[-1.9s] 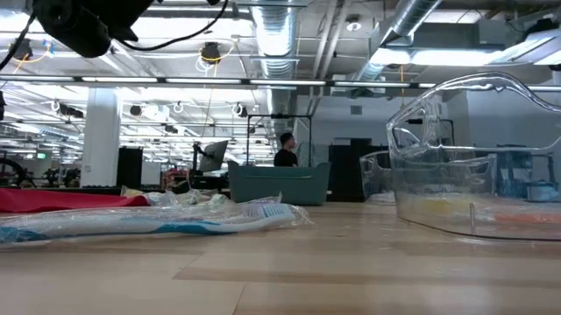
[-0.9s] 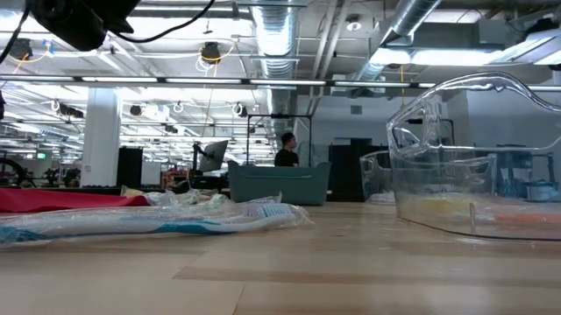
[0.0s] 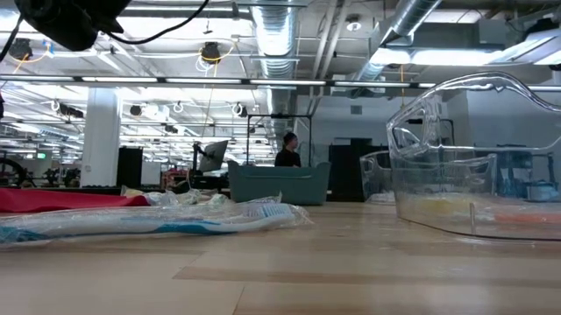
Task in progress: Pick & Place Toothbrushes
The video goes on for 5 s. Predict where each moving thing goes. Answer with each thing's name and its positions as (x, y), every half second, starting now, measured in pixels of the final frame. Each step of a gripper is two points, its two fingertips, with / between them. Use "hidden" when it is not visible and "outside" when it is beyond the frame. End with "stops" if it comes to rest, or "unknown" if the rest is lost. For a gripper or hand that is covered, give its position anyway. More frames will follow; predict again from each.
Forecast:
robot's right gripper: outside outside outside outside outside (355, 93)/(356, 93) (405, 134)/(405, 134) (426, 155)/(426, 155) (439, 168)/(439, 168) (448, 186)/(447, 185) (448, 195)/(446, 193)

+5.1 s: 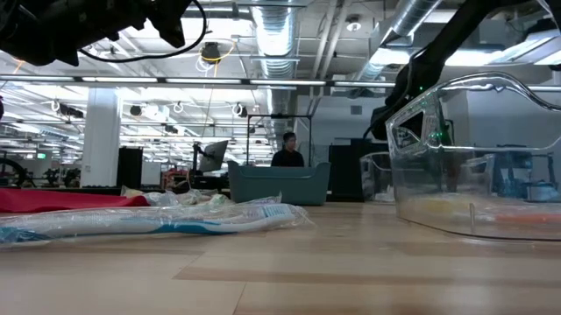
robot's right gripper: (448, 194)/(445, 192) (427, 176)/(426, 172) (418, 170)/(417, 166) (417, 170)/(416, 169) (418, 170)/(418, 170) (412, 146)/(412, 146) (422, 152)/(422, 152) (453, 181)/(453, 181) (447, 172)/(447, 172) (448, 144)/(448, 144) (448, 173)/(444, 170)

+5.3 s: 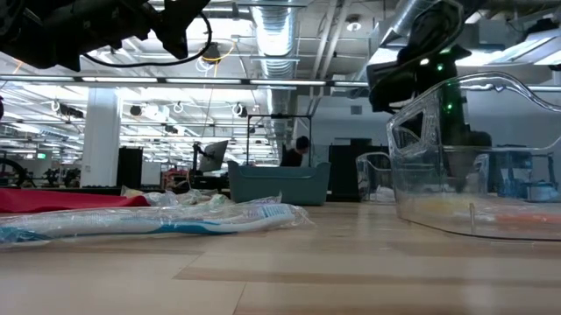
wrapped orange toothbrush: (427, 195) (427, 195) (427, 195) (428, 194) (436, 186) (455, 138) (476, 80) (512, 77) (524, 101) (521, 130) (523, 165)
robot's right gripper: (454, 192)/(446, 186) (455, 205)/(442, 196) (457, 214)/(446, 208) (462, 217)/(461, 217) (450, 197)/(450, 197) (420, 131)/(419, 131) (450, 78)/(450, 78) (558, 52)/(558, 52) outside outside outside

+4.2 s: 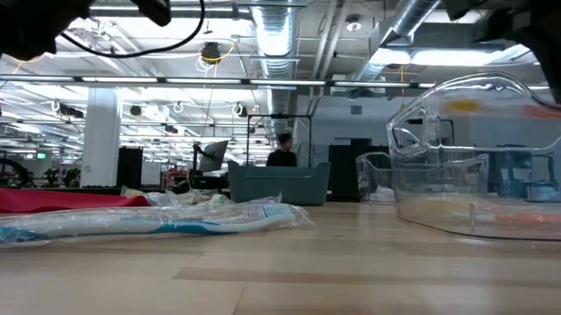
wrapped orange toothbrush: (521, 108) (522, 144) (523, 180) (524, 215) stops
robot's left gripper: outside outside outside outside outside outside outside (173, 55)/(155, 38) (188, 73)/(174, 59) (196, 100)/(193, 89) (195, 108)/(198, 99)
robot's right gripper: outside outside outside outside (401, 21)/(405, 33) outside outside/(196, 5) (189, 6)/(196, 24) (223, 63)/(234, 71) (223, 71)/(233, 80) (223, 68)/(232, 76)

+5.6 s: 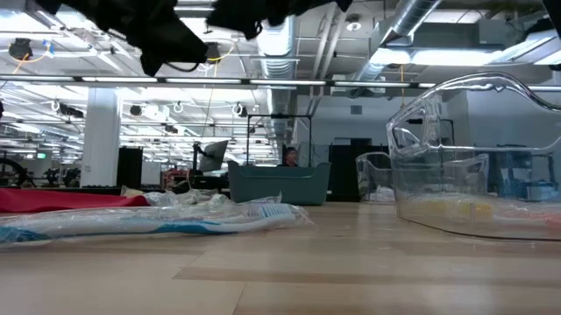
wrapped green toothbrush: (183, 200) (183, 200) (183, 200) (183, 200) (183, 200) (179, 200) (170, 154) hidden hidden hidden hidden
teal plastic basket: (280, 184) (280, 184) (280, 184) (280, 184) (280, 184) (280, 184) (288, 184) (294, 184) stops
robot's left gripper: (206, 61)/(206, 53) (215, 123)/(219, 121) (190, 164)/(206, 159) (192, 192)/(211, 191) (179, 201)/(198, 201) (184, 205)/(186, 205) (185, 161)/(185, 161) (107, 90)/(106, 90) outside outside outside
robot's right gripper: (215, 15)/(209, 27) outside/(232, 5) outside outside outside outside outside outside outside outside outside

